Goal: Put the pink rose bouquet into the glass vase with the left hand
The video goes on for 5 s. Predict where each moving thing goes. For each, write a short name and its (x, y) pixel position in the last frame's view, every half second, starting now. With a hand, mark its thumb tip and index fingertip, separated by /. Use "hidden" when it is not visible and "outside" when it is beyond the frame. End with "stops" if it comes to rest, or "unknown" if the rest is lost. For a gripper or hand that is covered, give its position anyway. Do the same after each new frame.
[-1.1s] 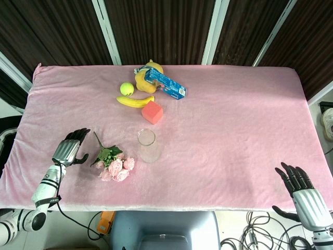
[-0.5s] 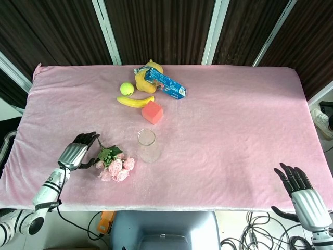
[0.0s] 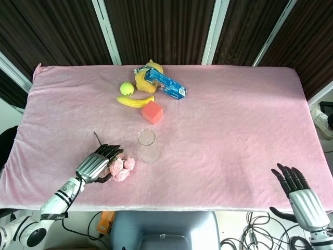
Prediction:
pink rose bouquet: (113, 162) (113, 162) (114, 165) (102, 156) (89, 147) (106, 144) (129, 141) (137, 136) (137, 129) (139, 127) (142, 127)
left robot hand: (111, 174)/(124, 151) (112, 178)/(125, 157) (110, 180)/(122, 164) (94, 172)/(106, 149) (77, 167)/(91, 129) (96, 159)/(107, 123) (123, 150)/(129, 120) (134, 140)/(136, 116) (134, 130)/(134, 111) (138, 126)/(136, 109) (140, 126)/(138, 110)

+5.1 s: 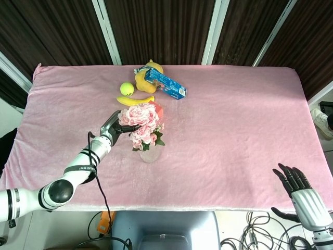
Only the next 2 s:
pink rose bouquet: (142, 127) (146, 129) (145, 127) (147, 122) (148, 123)
left robot hand: (140, 126)/(139, 110) (142, 131)/(140, 101) (140, 126)/(138, 101) (138, 116)/(136, 104) (131, 129)/(129, 105)

